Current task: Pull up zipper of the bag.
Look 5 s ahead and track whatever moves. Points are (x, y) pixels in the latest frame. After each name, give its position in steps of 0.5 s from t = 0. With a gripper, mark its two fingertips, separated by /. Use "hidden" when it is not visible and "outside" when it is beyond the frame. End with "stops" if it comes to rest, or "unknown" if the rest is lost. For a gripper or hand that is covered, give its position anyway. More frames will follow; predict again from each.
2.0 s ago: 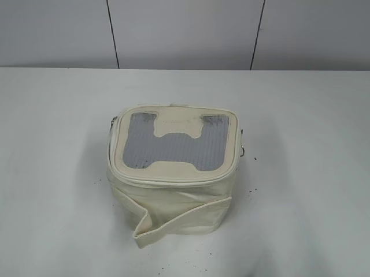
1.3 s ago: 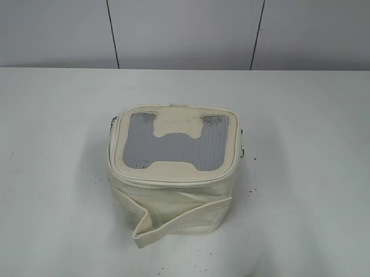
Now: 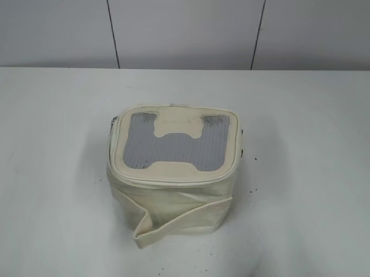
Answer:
metal ring zipper pull: (113, 123) (113, 123) (113, 123) (113, 123) (113, 123) (113, 123) (113, 123) (106, 128) stops
robot's left gripper: outside outside outside/(11, 100) (39, 108)/(59, 106) (61, 118)/(79, 114) (67, 124)/(84, 120) (67, 122)/(84, 119) (74, 121)/(91, 124) (70, 129)/(84, 140) (87, 125)/(101, 140) (101, 133)/(104, 135)
robot's right gripper: outside outside (302, 79)/(318, 67) (194, 64)/(202, 54) (157, 82)/(165, 73) (148, 97)/(157, 89) (146, 113)/(153, 106) (151, 112)/(152, 111) stops

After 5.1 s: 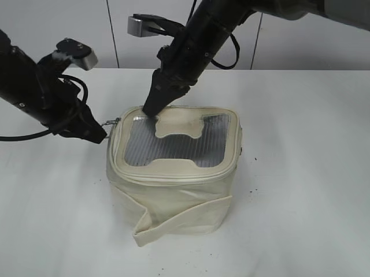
metal ring zipper pull: (107, 127) (105, 139) (117, 154) (138, 172) (160, 190) (170, 197) (172, 199) stops
robot's left gripper: (101, 137)/(102, 138) (99, 153)/(99, 153) (89, 183)/(89, 183) (142, 227)/(142, 227) (172, 229)/(172, 229) (145, 213)/(168, 233) (126, 86)/(152, 96) (157, 73)/(178, 83) (184, 97)/(200, 106) (198, 114)/(201, 116) (199, 115)/(200, 115)
robot's right gripper: (152, 112)/(153, 112) (154, 106)/(155, 106) (154, 106)/(155, 106) (154, 106)/(155, 106) (154, 105)/(155, 105) (157, 99)/(172, 93) (204, 70)/(223, 65) (266, 117)/(287, 112) (277, 161)/(298, 153) (255, 160)/(270, 148) (234, 156)/(246, 146)

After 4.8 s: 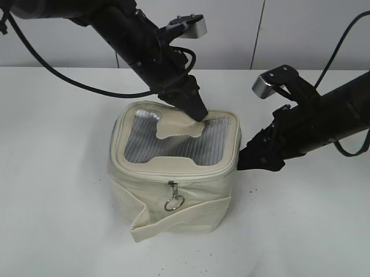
cream fabric bag: (173, 168) (173, 168) (175, 168) (170, 166) (166, 165) (166, 164) (175, 163) stops
metal ring zipper pull: (174, 199) (174, 197) (178, 199) (165, 199) (152, 199) (141, 191) hidden (181, 198) (183, 197) stops
metal ring zipper pull: hidden hidden (243, 156) (212, 181) (180, 205) hidden hidden (190, 195) stops
robot's left gripper: (199, 115)/(201, 116) (199, 115)/(200, 116) (199, 114)/(201, 115) (197, 114)/(199, 115) (194, 114)/(196, 114) (193, 109)/(195, 110) (192, 103)/(195, 104) (151, 88)/(163, 93) (53, 32)/(71, 39) outside outside
robot's right gripper: (238, 162)/(251, 150) (237, 147)/(240, 145) (246, 172)/(246, 172) (219, 204)/(220, 204) (179, 232)/(180, 231) (136, 213)/(137, 213) (154, 212)/(176, 194) (240, 166)/(275, 150) (351, 196)/outside outside outside

